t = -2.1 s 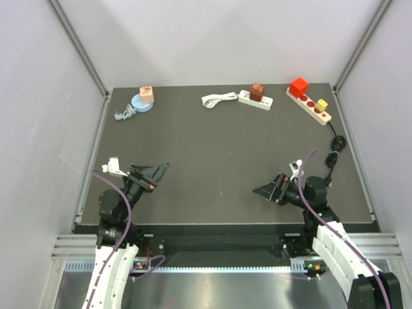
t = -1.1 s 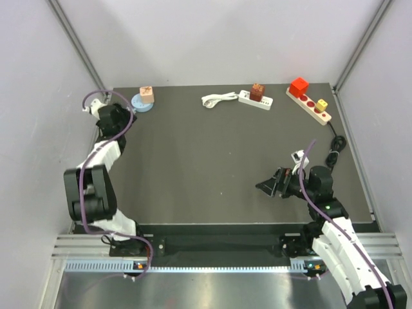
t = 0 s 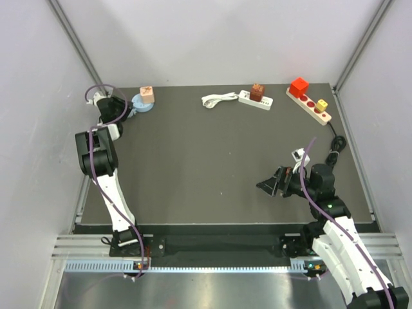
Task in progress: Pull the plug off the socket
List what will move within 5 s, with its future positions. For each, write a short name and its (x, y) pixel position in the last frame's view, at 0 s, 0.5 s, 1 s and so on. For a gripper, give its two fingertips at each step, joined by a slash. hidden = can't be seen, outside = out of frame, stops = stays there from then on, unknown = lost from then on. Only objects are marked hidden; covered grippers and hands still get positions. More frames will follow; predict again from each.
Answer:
round blue socket: (142, 103) (143, 102) (147, 117) (194, 157) (197, 176) (197, 177) (198, 178) (198, 178) (198, 178) (198, 177) (197, 174)
pink cube plug: (147, 95) (147, 94) (152, 107) (202, 152) (206, 174) (205, 176) (205, 176) (204, 176) (205, 176) (204, 175) (203, 172)
robot's left gripper: (128, 109)/(132, 103) (131, 107)/(131, 107) (140, 125)/(140, 125) (176, 163)/(176, 163) (172, 179)/(181, 173) (187, 166)/(187, 166) (190, 176)/(190, 176) (191, 178)/(191, 178) (192, 177)/(192, 177) stops
robot's right gripper: (257, 184)/(270, 182) (258, 181)/(272, 181) (261, 179)/(275, 181) (253, 183)/(269, 184) (230, 189)/(250, 188) (212, 174)/(234, 177) (199, 168)/(221, 174) (197, 172)/(217, 178) (198, 173)/(213, 178) (198, 173)/(211, 176) (196, 171)/(209, 172)

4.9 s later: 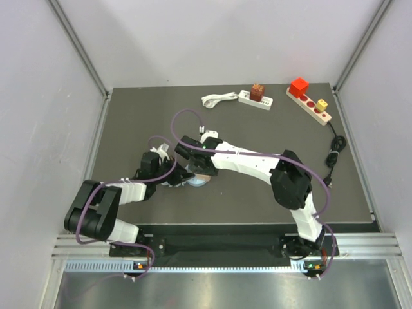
pink cube plug: (203, 172) (203, 171) (203, 171) (205, 171) (203, 172) (221, 181) (238, 184) (241, 182) (238, 185) (236, 185) (235, 190)
robot's right gripper: (197, 171)/(210, 173) (197, 171)/(210, 172) (197, 171)/(210, 172) (198, 172)/(211, 172) (195, 174)/(208, 174) (217, 181)/(230, 180) (235, 187)/(248, 185) (234, 184)/(247, 184) (231, 186)/(243, 186) (226, 187)/(245, 186) (222, 186)/(244, 184)

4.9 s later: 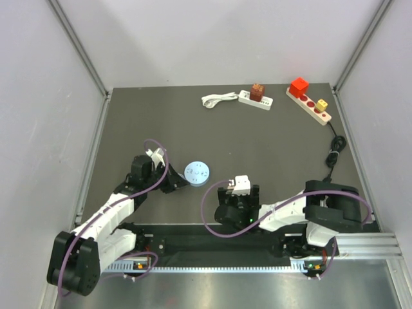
white power strip: (256, 100) (256, 100) (256, 100) (256, 100) (255, 100) (255, 100) (256, 105) (251, 115) (250, 118) stops
robot's left gripper: (190, 184)/(190, 184) (190, 185)/(192, 184) (196, 164)/(199, 163) (202, 163)/(205, 162) (205, 161)/(207, 160) (205, 162)/(207, 160) (213, 136)/(213, 136) (232, 114)/(232, 114) (243, 122)/(243, 122) (241, 124)/(241, 124) (241, 118)/(241, 118)
robot's right gripper: (225, 188)/(247, 186) (230, 162)/(253, 164) (256, 110)/(277, 116) (251, 92)/(269, 93) (246, 90)/(263, 95) (251, 93)/(261, 97) (250, 101)/(261, 103) (246, 112)/(257, 113) (245, 115)/(256, 116) stops

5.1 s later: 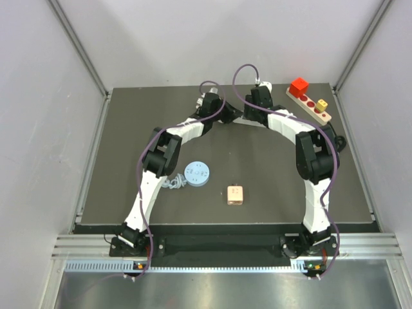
robot's left gripper: (242, 113)/(242, 113) (241, 113)/(241, 113) (242, 115)/(242, 115) (240, 116)/(240, 116) (239, 118)/(239, 118) (241, 118)/(241, 118) (247, 121)/(247, 121) (245, 119)/(245, 119) (243, 137)/(248, 132) (238, 132)/(243, 124) (235, 124)/(239, 115)

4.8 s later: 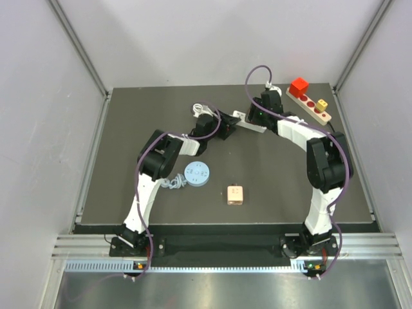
white power strip: (250, 122) (251, 121) (252, 120) (253, 120) (253, 120) (249, 118) (246, 115) (244, 116) stops
brown cube plug: hidden hidden (255, 112) (256, 113) (257, 114) hidden (274, 99) (270, 124) (264, 159) (260, 183) (255, 193)
robot's left gripper: (235, 127)/(239, 118) (237, 120)/(239, 116) (239, 117)/(242, 113) (239, 117)/(242, 113) (239, 116)/(243, 112) (237, 116)/(241, 112) (234, 115)/(237, 111) (225, 119)/(231, 112) (217, 131)/(223, 122) (216, 132)/(222, 125) (212, 143)/(218, 136)
robot's right gripper: (248, 118)/(258, 120) (247, 118)/(257, 120) (249, 113)/(260, 115) (252, 115)/(262, 118) (252, 113)/(263, 116) (249, 113)/(259, 116) (261, 104)/(271, 108) (261, 131)/(273, 132) (259, 167)/(270, 167) (255, 186)/(267, 187) (245, 200)/(263, 200)

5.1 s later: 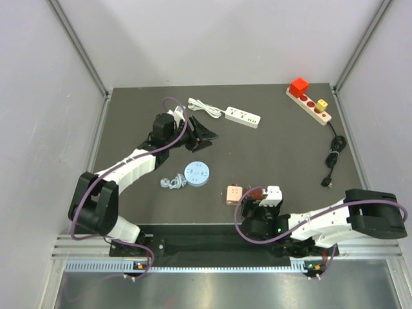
cream power strip with red sockets: (308, 106) (308, 106) (308, 106) (308, 106) (308, 106) (308, 106) (308, 106) (300, 113) (285, 128) (276, 142) (276, 143)
red cube plug: (299, 87) (299, 87) (299, 87) (299, 87) (299, 87) (299, 87) (299, 87) (291, 93) (275, 107) (265, 119) (264, 120)
small yellow plug: (321, 106) (321, 106) hidden (321, 106) (321, 106) (321, 106) (321, 106) (312, 113) (296, 129) (286, 143) (286, 144)
robot's left gripper: (212, 143)/(218, 136) (212, 141)/(217, 135) (217, 147)/(223, 142) (229, 158)/(234, 154) (231, 158)/(236, 154) (231, 159)/(236, 155) (231, 160)/(237, 157) (235, 162)/(241, 159) (251, 155)/(254, 153) (274, 142)/(274, 142) (275, 141)/(275, 141)
robot's right gripper: (244, 200)/(263, 200) (250, 185)/(272, 190) (291, 133)/(313, 143) (317, 105)/(336, 111) (314, 95)/(331, 98) (312, 100)/(327, 102) (317, 104)/(324, 105) (314, 109)/(321, 111) (286, 129)/(294, 130) (283, 142)/(291, 143) (281, 143)/(289, 145)

